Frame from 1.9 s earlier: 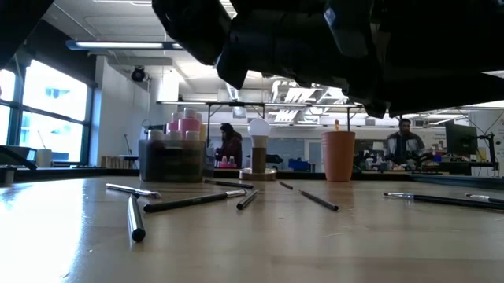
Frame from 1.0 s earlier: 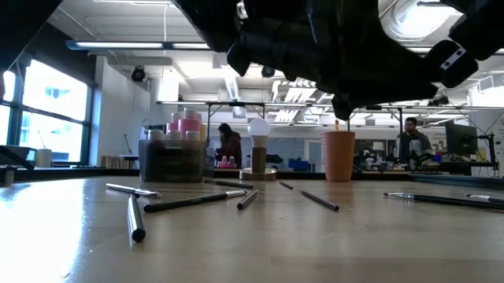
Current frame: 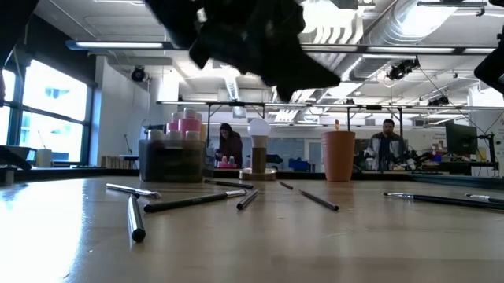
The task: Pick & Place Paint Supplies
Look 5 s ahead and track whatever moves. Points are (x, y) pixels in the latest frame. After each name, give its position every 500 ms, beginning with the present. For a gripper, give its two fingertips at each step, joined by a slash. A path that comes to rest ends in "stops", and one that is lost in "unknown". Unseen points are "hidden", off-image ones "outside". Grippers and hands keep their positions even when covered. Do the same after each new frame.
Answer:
black paintbrush with silver ferrule: (487, 199) (487, 199) (487, 199) (487, 199) (487, 199) (487, 199) (481, 199) (475, 199) (469, 199) stops
robot's left gripper: (341, 81)/(341, 81) (305, 66)/(305, 66) (290, 36)/(290, 36) (280, 22)/(280, 22) (276, 28)/(276, 28) (276, 28)/(276, 28) (276, 28)/(276, 28) (276, 28)/(276, 28) (275, 29)/(275, 29) (274, 32)/(274, 32) (273, 34)/(273, 34)
robot's right gripper: outside outside outside outside outside outside outside (424, 206)/(424, 206) (369, 200)/(369, 200) (419, 216)/(419, 216) (482, 167)/(482, 167)

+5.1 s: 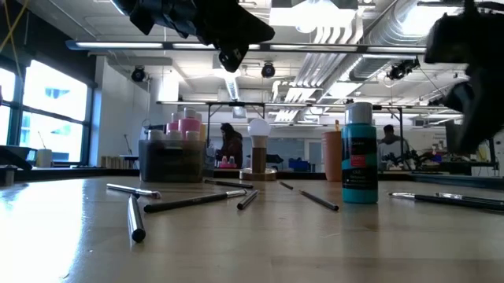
robot's left gripper: (273, 34)/(273, 34) (274, 46)/(274, 46) (276, 54)/(276, 54) (305, 70)/(304, 69) (308, 71)/(303, 58) (341, 96)/(337, 83) (359, 114)/(354, 100) (363, 113)/(360, 99) (367, 108)/(364, 95) (369, 111)/(371, 100) (367, 116)/(370, 105)
robot's right gripper: (460, 149)/(460, 149) (375, 113)/(375, 113) (360, 80)/(360, 80) (383, 51)/(383, 51) (385, 32)/(385, 32) stops

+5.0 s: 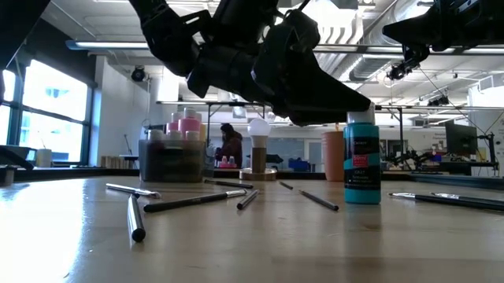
teal paint bottle: (362, 153) (362, 153) (362, 153) (362, 153) (362, 153) (362, 153) (362, 153) (362, 153) (367, 144) (351, 141) (303, 129)
robot's left gripper: (367, 116)/(370, 105) (371, 125)/(375, 114) (371, 127)/(373, 116) (371, 127)/(373, 116) (372, 126)/(373, 114) (372, 126)/(373, 114) (372, 124)/(373, 116) (372, 123)/(373, 116) (374, 121)/(376, 112) (362, 120)/(364, 111) (310, 85)/(311, 78)

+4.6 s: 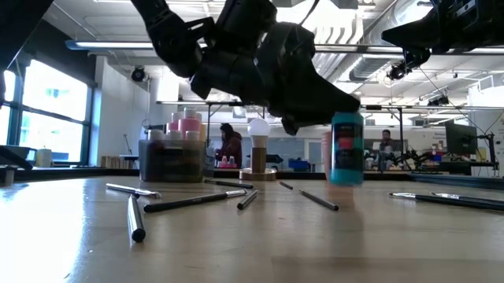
teal paint bottle: (346, 141) (292, 126) (237, 110) (198, 108) (194, 130) (193, 143) hidden hidden hidden hidden hidden
robot's left gripper: (357, 115)/(359, 106) (294, 75)/(295, 69) (232, 67)/(237, 65) (200, 90)/(207, 89) (197, 113)/(205, 114) (197, 126)/(205, 125) (199, 129)/(207, 129) (197, 130)/(206, 130) (193, 127)/(207, 128) (199, 90)/(212, 86) (214, 80)/(224, 70)

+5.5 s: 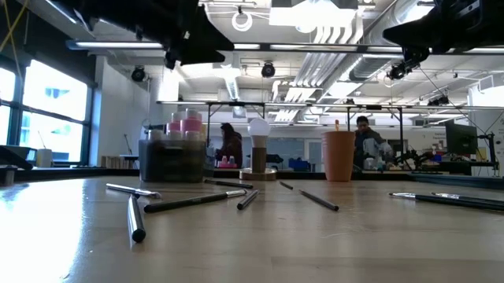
robot's left gripper: (226, 59)/(235, 48) (227, 63)/(230, 53) (216, 78)/(205, 56) (223, 108)/(210, 94) (198, 119)/(173, 107) (169, 148)/(142, 147) (143, 168)/(117, 174) (166, 194)/(136, 202) (169, 194)/(147, 200) (160, 197)/(151, 199) (156, 198)/(153, 199)
robot's right gripper: (384, 36)/(384, 36) (384, 36)/(384, 36) (384, 40)/(384, 40) (385, 45)/(385, 45) (385, 46)/(384, 46) (385, 45)/(384, 45) (385, 45)/(384, 45) (382, 49)/(382, 49) stops

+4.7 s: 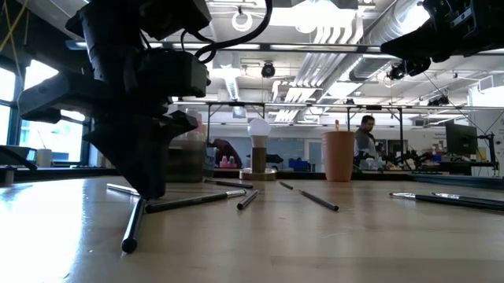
thin black paintbrush: (131, 191) (126, 190) (144, 165) (223, 116) (292, 56) (305, 37) (304, 35) (304, 36) (303, 37) (302, 36) (306, 40)
robot's left gripper: (160, 197)/(153, 199) (153, 199)/(153, 199) (173, 175)/(173, 175) (263, 99)/(263, 99) (321, 6)/(321, 6) outside outside outside outside outside outside
robot's right gripper: (381, 50)/(381, 50) (381, 50)/(381, 50) (382, 50)/(382, 50) (385, 48)/(385, 48) (385, 51)/(385, 51) (367, 14)/(367, 14) (335, 12)/(333, 20) (305, 16)/(306, 23) (304, 16)/(305, 21) (304, 16)/(304, 16) (307, 20)/(307, 20)

